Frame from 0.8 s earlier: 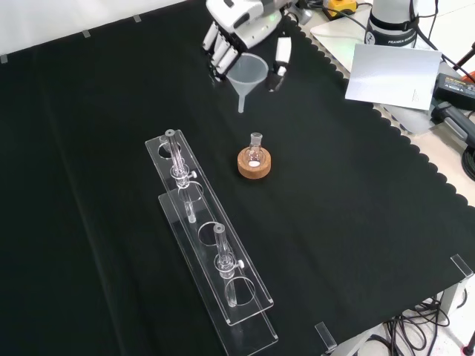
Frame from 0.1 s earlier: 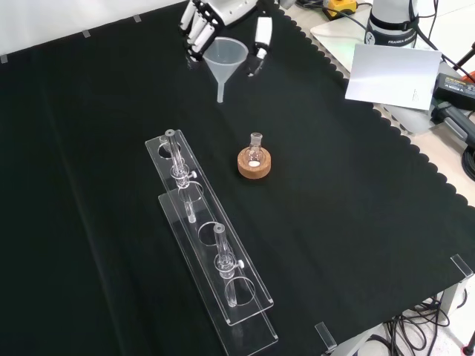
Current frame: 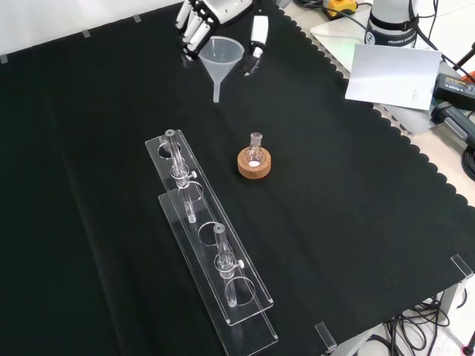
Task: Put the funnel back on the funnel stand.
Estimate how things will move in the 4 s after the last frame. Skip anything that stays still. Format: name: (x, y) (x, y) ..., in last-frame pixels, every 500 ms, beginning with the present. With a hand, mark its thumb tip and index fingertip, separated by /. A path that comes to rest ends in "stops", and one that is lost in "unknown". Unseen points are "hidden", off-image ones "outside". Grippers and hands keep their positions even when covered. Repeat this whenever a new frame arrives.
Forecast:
translucent plastic funnel: (220, 59) (205, 62) (184, 78) (171, 91) (166, 103) (167, 116) (169, 127) (168, 134) (167, 139)
white robot hand: (246, 74)/(191, 59) (232, 77)/(175, 62) (212, 93)/(154, 80) (200, 107)/(141, 96) (195, 119)/(135, 111) (195, 131)/(137, 125) (197, 142)/(141, 138) (206, 136)/(137, 136) (215, 129)/(131, 131)

